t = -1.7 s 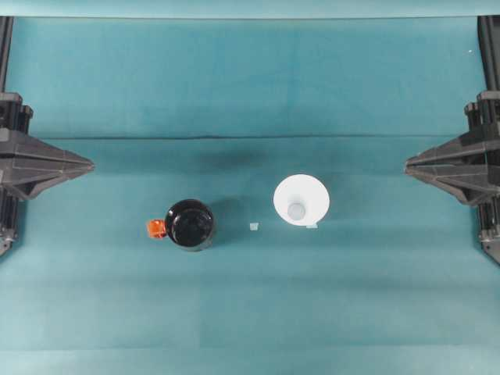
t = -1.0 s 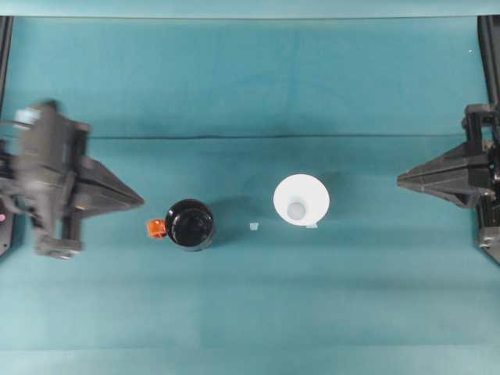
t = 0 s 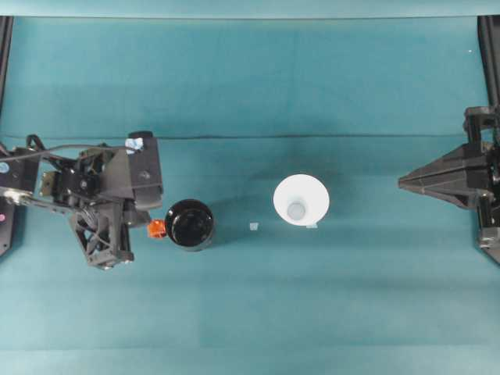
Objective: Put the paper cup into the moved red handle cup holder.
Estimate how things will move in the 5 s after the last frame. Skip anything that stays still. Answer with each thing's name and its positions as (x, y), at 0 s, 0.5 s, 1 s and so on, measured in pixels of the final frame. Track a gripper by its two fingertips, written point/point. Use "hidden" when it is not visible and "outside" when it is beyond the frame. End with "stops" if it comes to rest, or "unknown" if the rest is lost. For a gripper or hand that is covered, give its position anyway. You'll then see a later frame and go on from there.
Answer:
black cup holder with red handle: (187, 225) (187, 225) (188, 225) (188, 224) (189, 223) (198, 223) (219, 223) (241, 223) (249, 221) stops
robot's left gripper: (153, 221)/(153, 222) (151, 204)/(157, 253) (158, 209)/(164, 257) (162, 208)/(168, 255) (167, 223)/(168, 237) (171, 223)/(172, 236) (203, 219)/(203, 234) (224, 220)/(224, 234) (228, 213)/(229, 227) (227, 215)/(227, 229) (224, 218)/(224, 231)

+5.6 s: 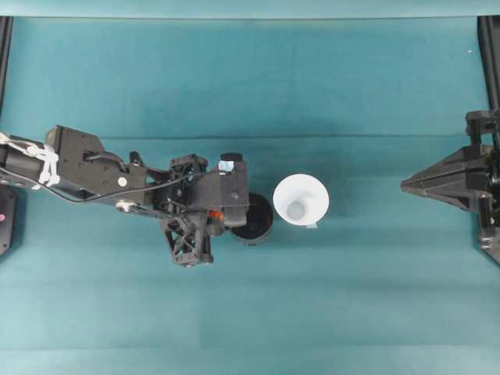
white paper cup: (301, 200) (301, 200) (301, 200) (301, 200) (301, 200) (301, 200) (301, 200) (301, 199) (303, 202) (316, 190) (296, 180)
robot's left gripper: (228, 218)/(229, 231) (228, 203)/(230, 246) (224, 203)/(225, 246) (200, 189)/(197, 238) (173, 187)/(168, 237) (171, 186)/(166, 236) stops
robot's right gripper: (406, 185)/(406, 184) (406, 185)/(406, 184) (406, 185)/(406, 184) (406, 186)/(406, 185) (409, 187)/(409, 186) (397, 189)/(404, 159) (335, 195)/(351, 146) (305, 203)/(322, 157) (312, 187)/(314, 182) (321, 181)/(321, 181) (308, 153)/(308, 153)

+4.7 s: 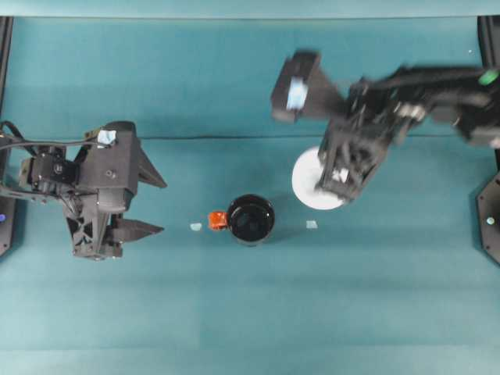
white paper cup: (323, 178) (278, 181) (269, 192) (259, 204) (250, 216) stops
robot's right gripper: (325, 157)/(325, 157) (285, 159)/(285, 159) (256, 188)/(256, 188) (256, 196)/(257, 196) (255, 196)/(255, 195) (254, 224)/(267, 177) (252, 220)/(265, 169) (279, 212)/(288, 155) (290, 210)/(298, 151) stops

